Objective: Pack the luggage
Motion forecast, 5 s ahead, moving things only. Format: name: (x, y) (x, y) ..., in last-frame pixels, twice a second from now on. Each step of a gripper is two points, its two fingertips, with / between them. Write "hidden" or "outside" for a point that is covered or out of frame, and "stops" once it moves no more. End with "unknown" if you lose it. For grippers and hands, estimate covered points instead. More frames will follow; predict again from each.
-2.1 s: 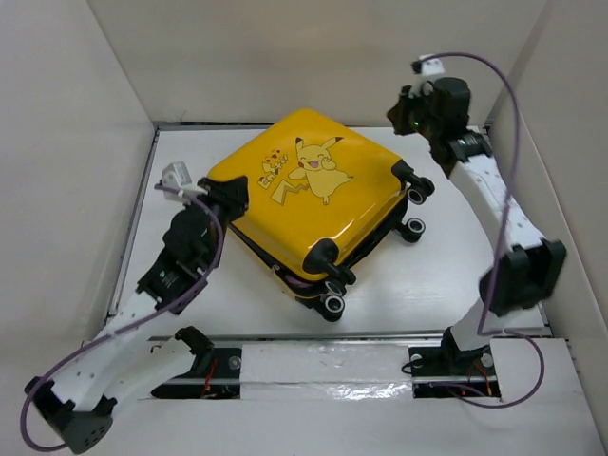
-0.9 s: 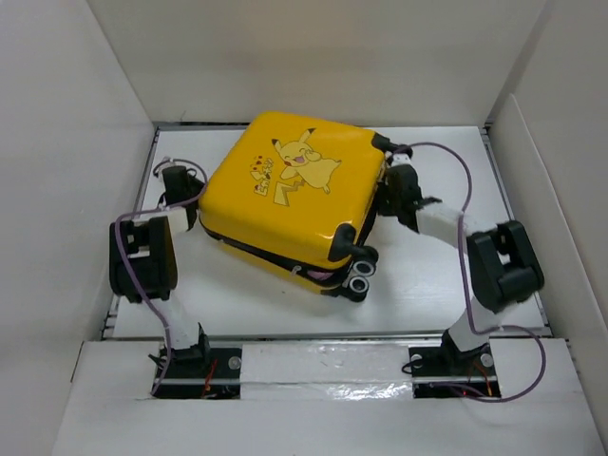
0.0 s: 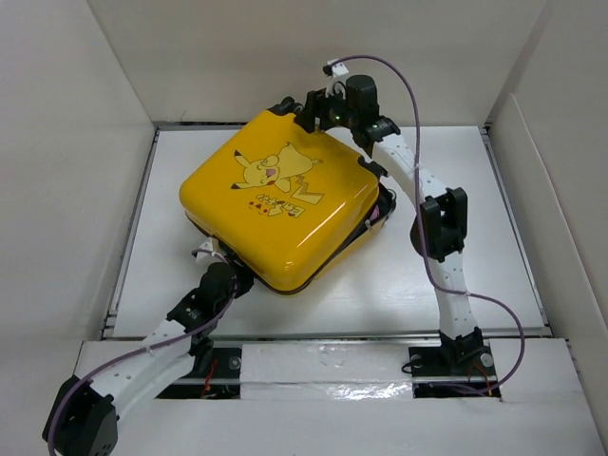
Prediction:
yellow Pikachu suitcase: (286, 198) (307, 183) (307, 183) (307, 183) (303, 188) (295, 195) (289, 199) (289, 199) (290, 199) (291, 197) (295, 186)
robot's left gripper: (250, 271)/(252, 270) (246, 246)/(258, 242) (207, 180)/(225, 163) (203, 140)/(221, 126) (208, 198)/(219, 182) (206, 179)/(216, 162) (207, 157)/(215, 146) (353, 228)/(355, 229) (295, 299)/(299, 298) (278, 306)/(284, 299) (256, 234)/(270, 223)
robot's right gripper: (294, 120)/(310, 113) (373, 137)/(373, 137) (414, 214)/(414, 214) (421, 182)/(421, 182) (380, 148)/(380, 148) (358, 136)/(368, 136) (363, 112)/(385, 108) (382, 194)/(382, 194) (393, 208)/(394, 208) (389, 211)/(390, 210) (383, 204)/(385, 204)

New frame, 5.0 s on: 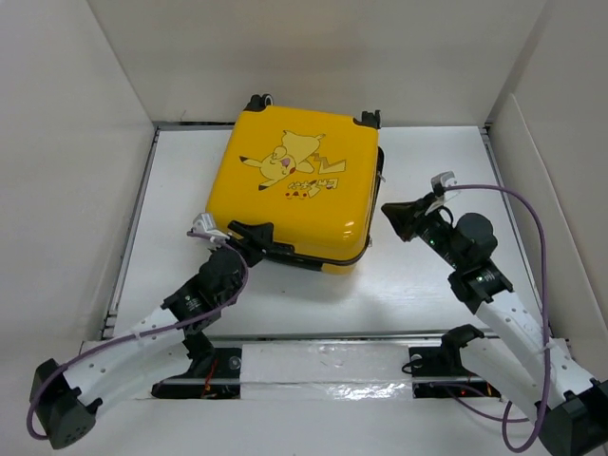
yellow Pikachu suitcase: (295, 186) (296, 177) stops
robot's left gripper: (256, 234)/(270, 223) (265, 211)/(272, 207) (284, 236)/(287, 236) (299, 249)/(301, 250) (323, 254)/(326, 255) (336, 256)/(338, 257) (345, 247)/(348, 248) (332, 238)/(345, 241) (196, 149)/(203, 139) (213, 180)/(217, 171) (208, 195)/(211, 188)
robot's right gripper: (383, 204)/(385, 204) (379, 222)/(379, 222) (363, 246)/(371, 241) (359, 240)/(368, 232) (359, 236)/(360, 235) (359, 236)/(359, 236) (356, 254)/(356, 254) (343, 259)/(343, 259) (342, 259)/(342, 259) (332, 256)/(332, 256) (264, 258)/(264, 258)

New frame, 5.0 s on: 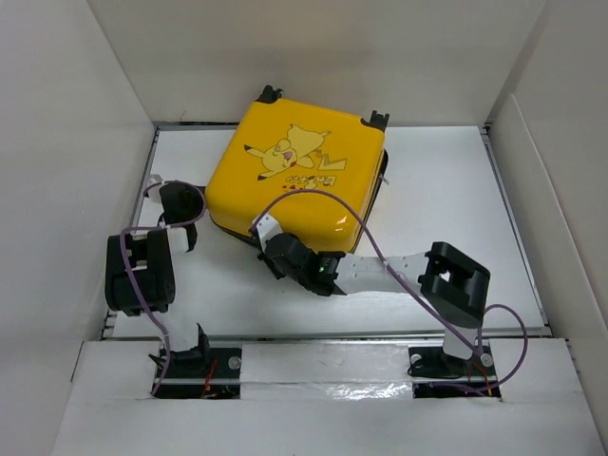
yellow Pikachu suitcase: (297, 175) (313, 188) (329, 199) (324, 197) (310, 196) (308, 196) (309, 195) (312, 192) (316, 188) stops
robot's left gripper: (208, 195)/(211, 188) (231, 207)/(235, 201) (240, 206)/(246, 201) (238, 224)/(245, 220) (226, 241)/(244, 233) (198, 149)/(218, 128) (212, 163)/(225, 139) (224, 146)/(231, 129) (225, 130)/(229, 120) (220, 72)/(221, 70) (222, 110)/(223, 108)
robot's right gripper: (264, 258)/(264, 258) (285, 290)/(296, 262) (415, 187)/(422, 188) (379, 163)/(394, 163) (362, 146)/(380, 144) (330, 150)/(350, 141) (384, 192)/(384, 192) (379, 196)/(382, 195) (377, 198)/(381, 196) (370, 197)/(389, 188) (374, 203)/(374, 203)

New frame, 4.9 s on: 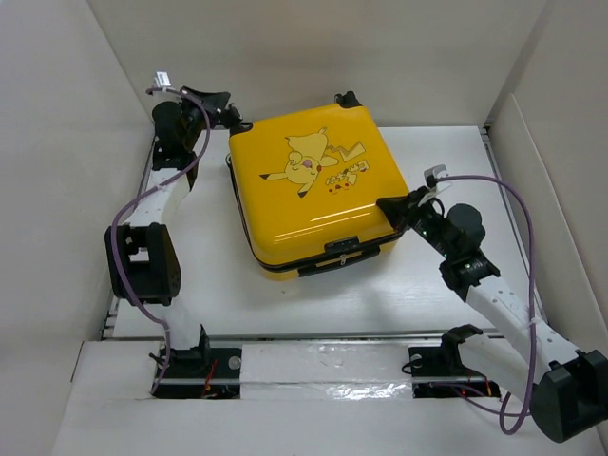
yellow Pikachu suitcase: (319, 187) (319, 187) (319, 187) (323, 186) (324, 185) (324, 185) (325, 184) (326, 183) (331, 182) (337, 181) (338, 180)
robot's left gripper: (225, 93)/(226, 91) (226, 182)/(228, 181) (240, 236)/(241, 235) (262, 250)/(264, 249) (261, 246)/(263, 246) (262, 246)/(264, 246) (263, 246)/(265, 245) (264, 244)/(266, 243) (272, 245)/(275, 244) (222, 184)/(241, 168) (233, 145)/(249, 127)
robot's right gripper: (377, 200)/(377, 200) (350, 236)/(350, 236) (336, 273)/(349, 265) (334, 260)/(344, 255) (342, 255)/(352, 251) (347, 250)/(357, 247) (352, 245)/(352, 245) (335, 255)/(335, 255) (279, 280)/(279, 280) (297, 311)/(297, 311) (317, 311)/(317, 311)

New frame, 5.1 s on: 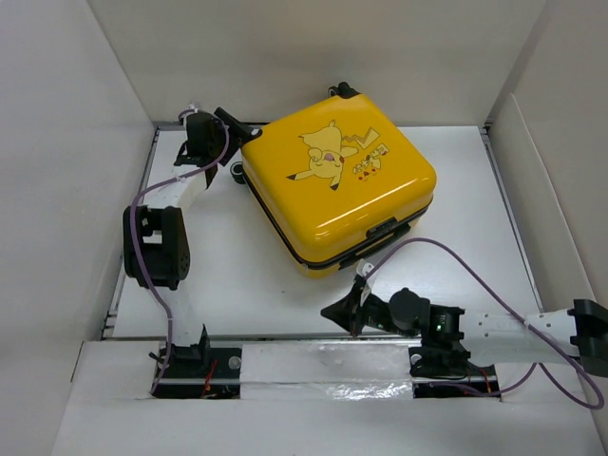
yellow Pikachu suitcase: (338, 180) (338, 180) (336, 182) (317, 194) (305, 188) (302, 186) (304, 187) (303, 185) (302, 184) (301, 183) (317, 183)
robot's left gripper: (235, 147)/(250, 129) (242, 135)/(253, 118) (240, 135)/(245, 124) (199, 185)/(203, 173) (194, 192)/(198, 180) (198, 200)/(203, 187) (200, 206)/(205, 192) (200, 204)/(206, 191) (196, 200)/(203, 187) (197, 200)/(206, 187) (213, 208)/(222, 196)
robot's right gripper: (320, 310)/(320, 310) (323, 309)/(328, 304) (341, 289)/(357, 279) (368, 252)/(382, 248) (382, 237)/(384, 236) (355, 268)/(368, 260) (357, 266)/(373, 259) (357, 259)/(366, 255) (349, 263)/(349, 263) (361, 254)/(361, 254) (386, 253)/(386, 253)

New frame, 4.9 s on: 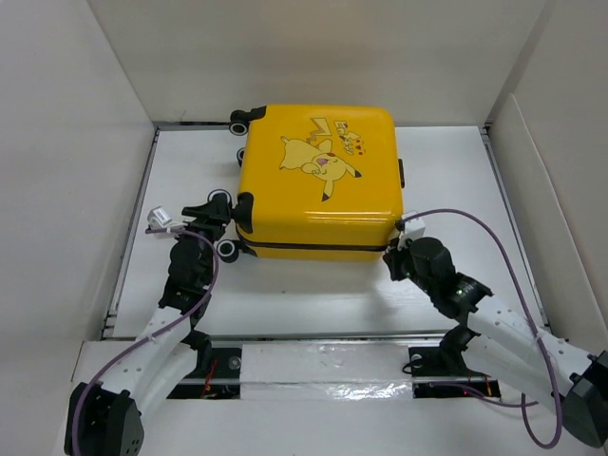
yellow Pikachu suitcase: (317, 183) (314, 182) (311, 180) (309, 179) (309, 179) (310, 177) (316, 175) (324, 176) (337, 182) (347, 195) (348, 197)
robot's left gripper: (213, 206)/(222, 194) (211, 218)/(219, 206) (210, 205)/(216, 194) (204, 217)/(216, 198) (191, 222)/(193, 216) (233, 236)/(235, 232) (243, 221)/(246, 218) (249, 224)/(252, 221) (234, 227)/(240, 224) (245, 215)/(261, 207) (272, 233)/(283, 235)
robot's right gripper: (384, 253)/(384, 253) (384, 251)/(384, 251) (375, 252)/(375, 252) (373, 251)/(373, 251) (374, 251)/(374, 251) (372, 252)/(372, 252) (346, 255)/(346, 255) (292, 246)/(292, 246) (315, 256)/(315, 256) (354, 267)/(354, 267) (342, 276)/(342, 276)

